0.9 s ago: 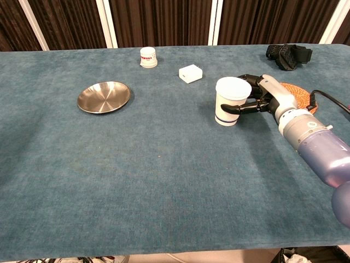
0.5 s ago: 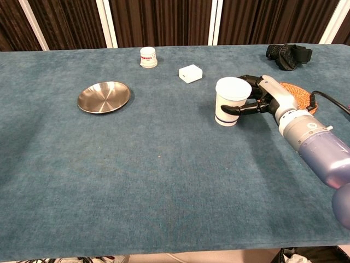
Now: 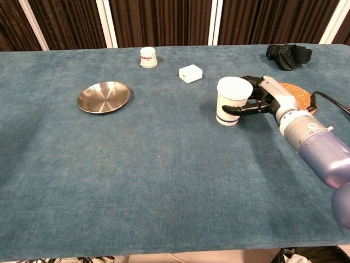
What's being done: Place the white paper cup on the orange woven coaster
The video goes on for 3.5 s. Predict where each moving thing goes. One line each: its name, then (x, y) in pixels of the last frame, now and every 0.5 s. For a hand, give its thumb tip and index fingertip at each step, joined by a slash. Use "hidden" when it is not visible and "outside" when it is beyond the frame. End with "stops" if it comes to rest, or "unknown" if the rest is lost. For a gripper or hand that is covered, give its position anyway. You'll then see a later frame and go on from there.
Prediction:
white paper cup: (232, 100) (234, 98) (248, 76) (285, 62) (292, 74) (297, 81) stops
five-fingered robot hand: (223, 107)/(232, 83) (224, 106)/(235, 82) (240, 85)/(251, 59) (276, 70)/(286, 44) (283, 81)/(294, 56) (286, 92)/(300, 63) (314, 87)/(324, 46) outside

